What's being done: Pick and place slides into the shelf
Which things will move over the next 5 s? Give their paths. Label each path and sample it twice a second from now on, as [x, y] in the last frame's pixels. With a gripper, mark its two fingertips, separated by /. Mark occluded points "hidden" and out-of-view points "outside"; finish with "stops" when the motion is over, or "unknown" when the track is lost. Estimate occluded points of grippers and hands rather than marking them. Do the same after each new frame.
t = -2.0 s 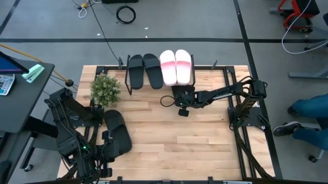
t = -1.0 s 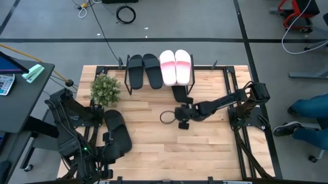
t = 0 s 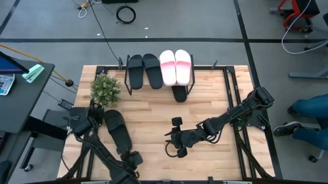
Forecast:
black slide sandal: [118, 132] [118, 131] [117, 130] [117, 130] [118, 133] [143, 132] [154, 115] [159, 100] [161, 91] [162, 86] [162, 85]
robot's left gripper: [130, 156]/[132, 161] [125, 152]/[128, 157] [124, 149]/[126, 154] [120, 150]/[123, 156] [122, 152]/[122, 153] [137, 156]/[137, 157] [148, 135]/[148, 136] [158, 119]/[158, 119] [161, 106]/[161, 107] [161, 100]/[161, 102] [161, 100]/[161, 105]
robot's right gripper: [165, 141]/[164, 136] [165, 140]/[164, 135] [165, 140]/[165, 135] [166, 140]/[165, 135] [165, 140]/[165, 135] [165, 140]/[165, 135] [169, 140]/[169, 135] [187, 130]/[188, 127] [192, 127]/[193, 124] stops

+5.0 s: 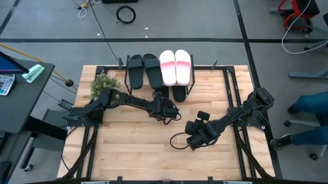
robot's left gripper: [160, 100]/[161, 105] [154, 114]/[155, 118] [134, 127]/[134, 130] [122, 111]/[124, 115] [129, 122]/[130, 125] [125, 121]/[123, 125] [125, 121]/[123, 125] [124, 122]/[123, 125] [122, 119]/[121, 122] [124, 121]/[123, 124] [124, 121]/[123, 124]
robot's right gripper: [191, 127]/[193, 124] [191, 127]/[193, 124] [191, 126]/[192, 122] [200, 109]/[201, 105] [200, 122]/[200, 118] [203, 115]/[202, 111] [201, 115]/[200, 112] [201, 116]/[201, 112] [206, 114]/[205, 110] [204, 115]/[203, 111] [203, 116]/[203, 113]

